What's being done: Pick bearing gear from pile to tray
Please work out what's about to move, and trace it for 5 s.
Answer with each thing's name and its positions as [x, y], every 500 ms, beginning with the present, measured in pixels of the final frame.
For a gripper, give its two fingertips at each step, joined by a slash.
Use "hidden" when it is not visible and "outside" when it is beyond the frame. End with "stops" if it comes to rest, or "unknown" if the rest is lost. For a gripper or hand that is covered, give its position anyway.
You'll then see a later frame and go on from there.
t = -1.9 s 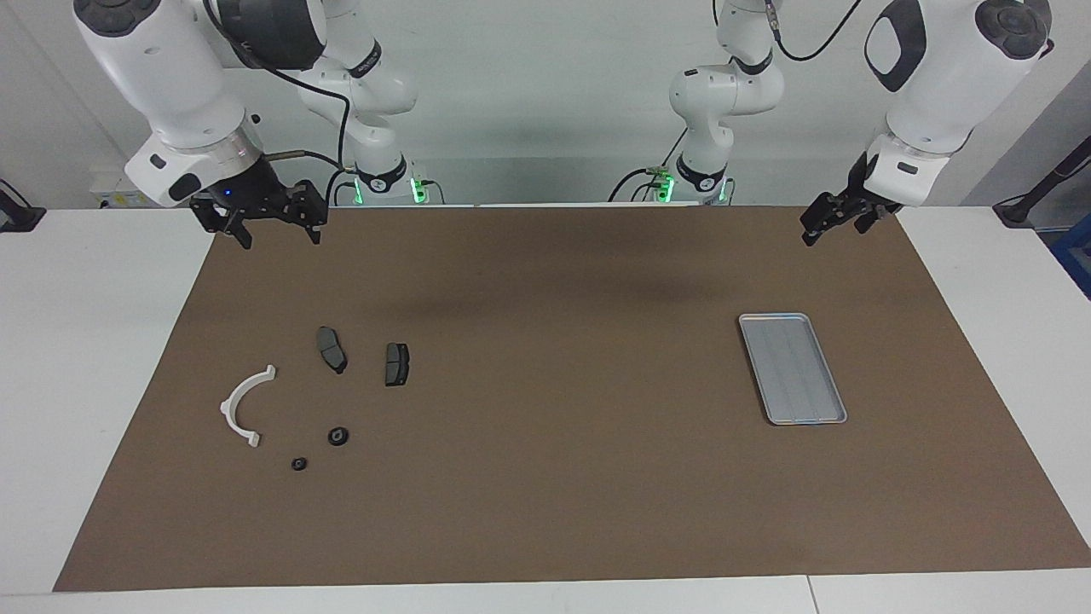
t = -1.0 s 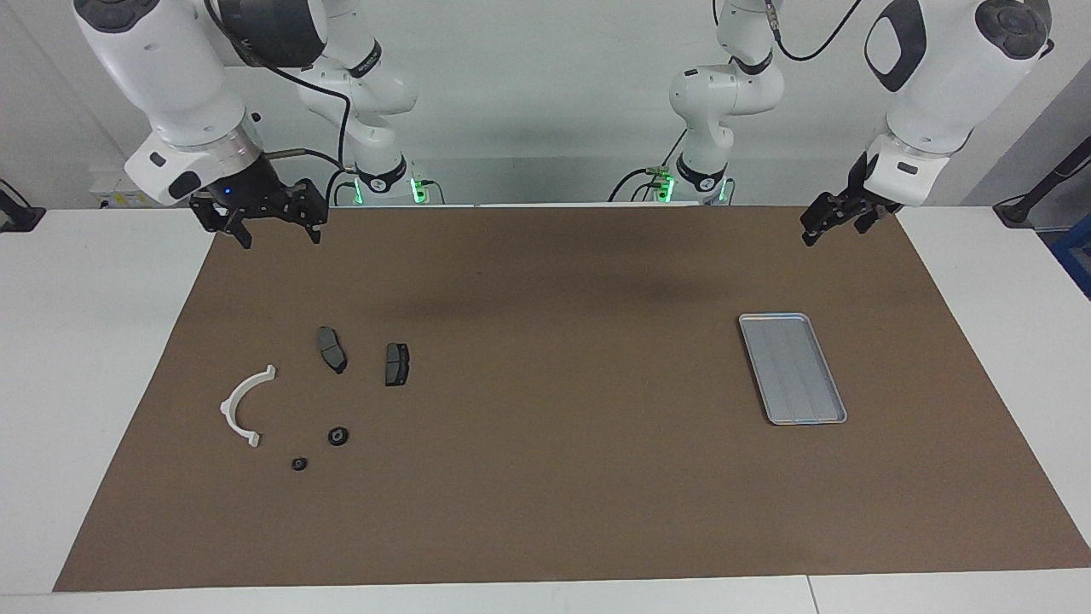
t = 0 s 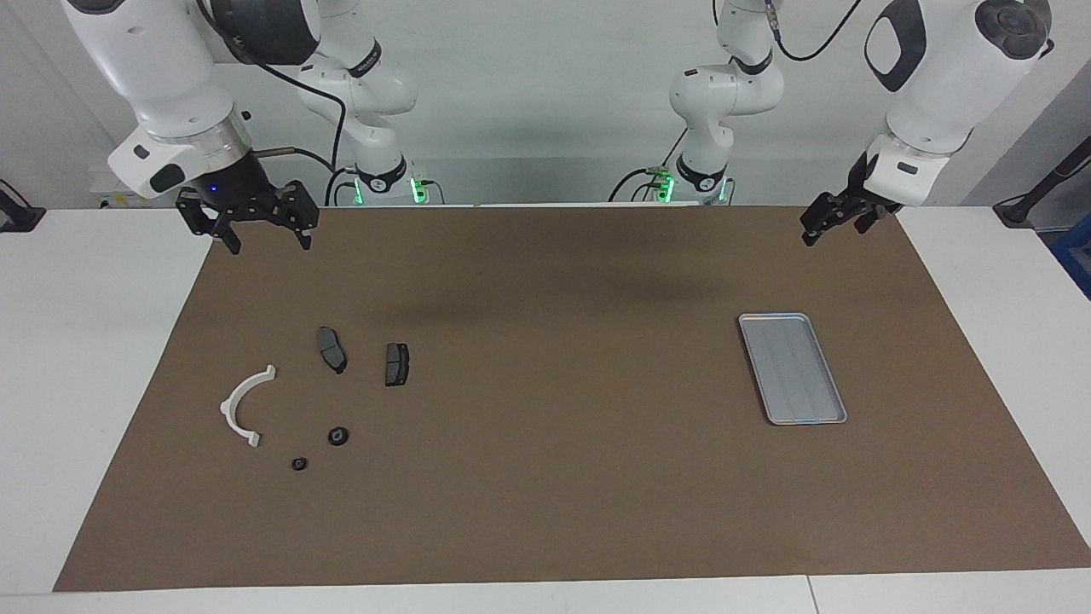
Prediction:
larger black bearing gear: [338, 437] [338, 437] [338, 437] [338, 437] [338, 437] [338, 437] [338, 437] [338, 437] [338, 437] [322, 406] [353, 312]
robot's right gripper: [239, 249]/[304, 245] [248, 303]/[310, 300] [269, 380]/[323, 377] [283, 406]/[336, 403] [308, 424]/[359, 425] [312, 435]/[362, 438] [314, 438]/[357, 440] [320, 440]/[352, 442] [328, 442]/[347, 443] [310, 415]/[330, 416] [328, 308]/[352, 309]

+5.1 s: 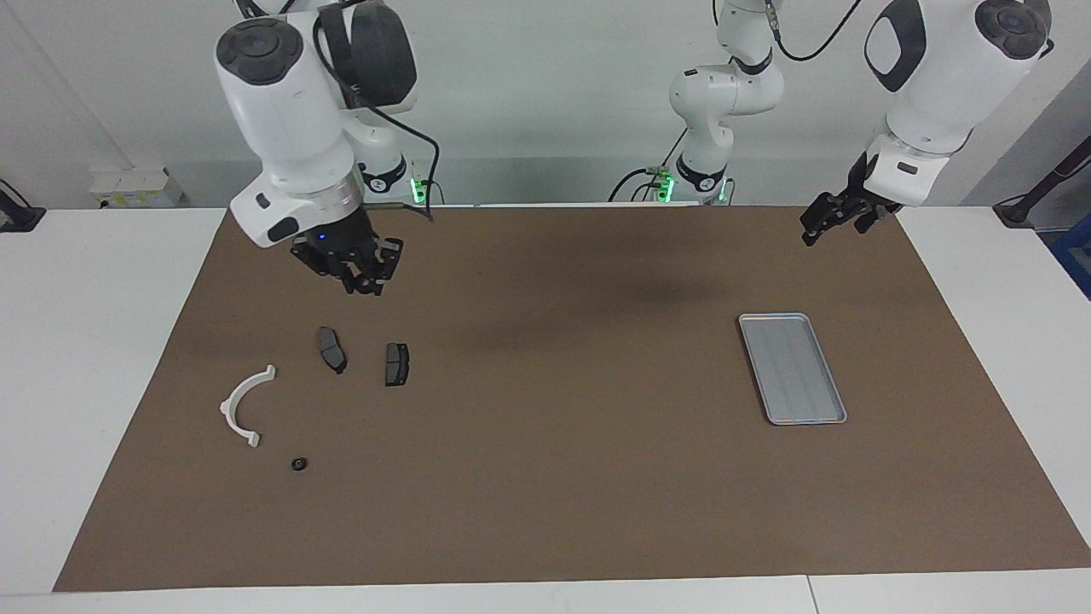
larger black bearing gear: [363, 287] [487, 264] [556, 305] [583, 339] stops
robot's left gripper: [811, 241]/[859, 229] [811, 241]/[859, 229] [811, 241]/[859, 229] [811, 241]/[859, 229] [810, 241]/[858, 228] [778, 254]/[825, 243] [677, 302]/[721, 288] [597, 351]/[637, 335] [576, 358]/[614, 342] [570, 351]/[600, 337] [568, 349]/[592, 338]
robot's right gripper: [354, 289]/[377, 291] [475, 261]/[494, 267] [542, 301]/[558, 309] [568, 337]/[582, 345] [574, 347]/[588, 355] [535, 337]/[575, 362] [385, 355]/[441, 363] [268, 408]/[327, 405] [276, 444]/[330, 439] [273, 461]/[327, 459] [273, 467]/[326, 468]

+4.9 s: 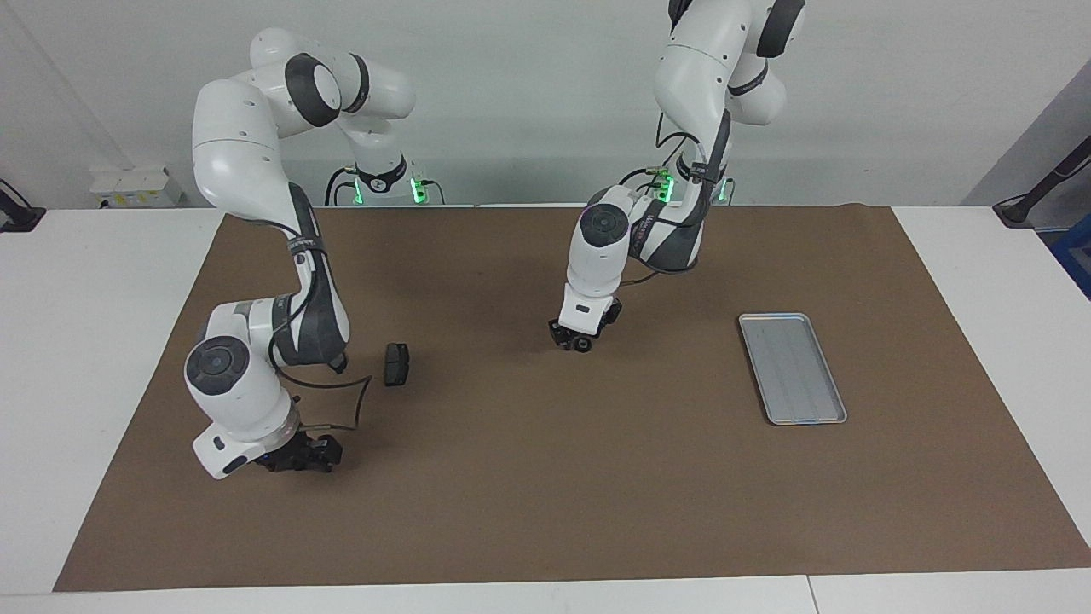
larger black bearing gear: [583, 345] [583, 345] [583, 345] [583, 345] [652, 346] [760, 340] [779, 336] stops
smaller black bearing gear: [298, 464] [298, 464] [298, 464] [298, 464] [297, 461] [316, 426] [409, 329] [565, 288] [595, 324] [600, 348] [597, 346]
robot's left gripper: [566, 349]/[593, 337] [572, 352]/[595, 342] [573, 354]/[593, 345] [577, 352]/[591, 346] [653, 353]/[668, 346] [762, 346]/[778, 343] [775, 342]/[791, 340] [779, 338]/[795, 336] [774, 337]/[790, 335] [770, 336]/[790, 333] [804, 319]/[848, 311]
robot's right gripper: [274, 467]/[326, 468] [270, 461]/[321, 463] [275, 462]/[317, 464] [284, 464]/[310, 466] [287, 466]/[301, 466] [290, 434]/[305, 435] [400, 323]/[414, 327] [556, 281]/[568, 288] [587, 318]/[597, 325] [594, 345]/[603, 352] [591, 348]/[603, 355]

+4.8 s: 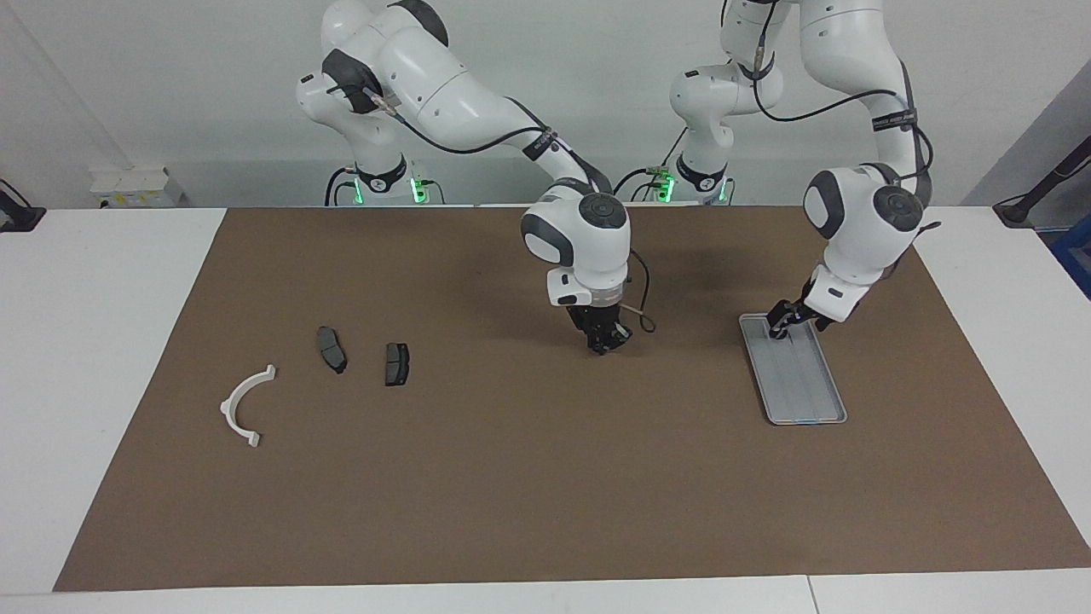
smaller black bearing gear: [597, 346] [597, 346] [597, 346] [597, 346] [597, 346] [597, 346] [597, 346] [607, 351] [654, 360] [718, 369] [782, 378]
robot's left gripper: [778, 335]/[817, 329] [791, 319]/[835, 311] [707, 324]/[751, 313] [604, 349]/[643, 335] [587, 362]/[619, 349] [583, 357]/[612, 346] [585, 356]/[609, 346] [595, 355]/[604, 350] [711, 359]/[722, 355] [795, 366]/[806, 363] [789, 382]/[799, 380]
robot's right gripper: [593, 348]/[602, 354] [573, 344]/[600, 362] [513, 325]/[558, 349] [367, 328]/[429, 330] [311, 324]/[377, 317] [271, 295]/[340, 285] [246, 246]/[313, 239] [231, 235]/[296, 231] [230, 233]/[295, 229] [233, 223]/[297, 219] [233, 224]/[297, 224]

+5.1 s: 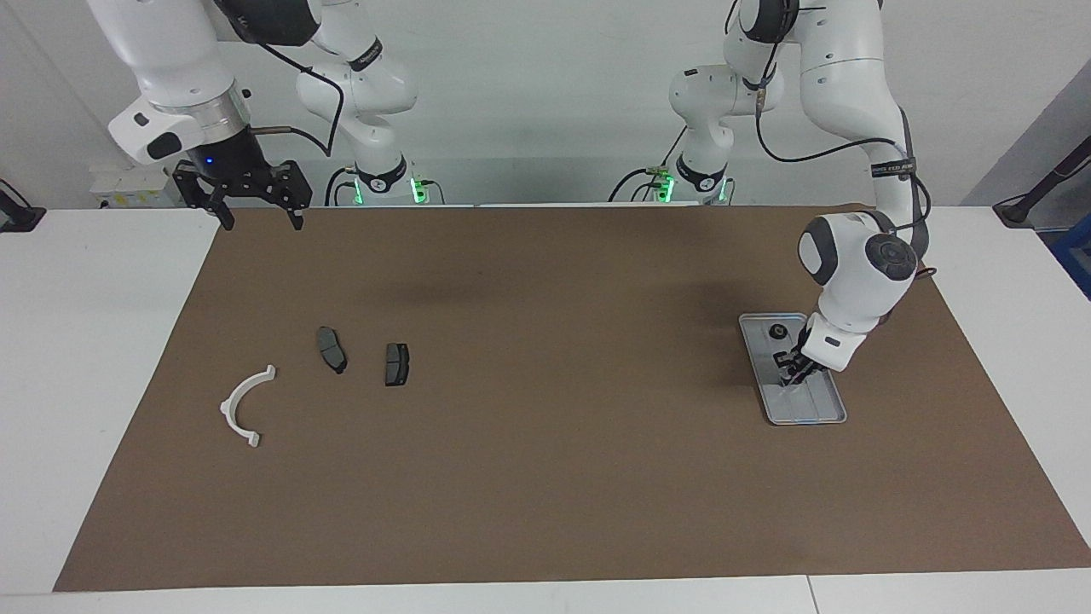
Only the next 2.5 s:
robot's left gripper: [788, 383]/[799, 381] [788, 385]/[799, 383] [799, 363]/[841, 355] [811, 265]/[860, 257] [813, 253]/[863, 246] [819, 253]/[870, 246]

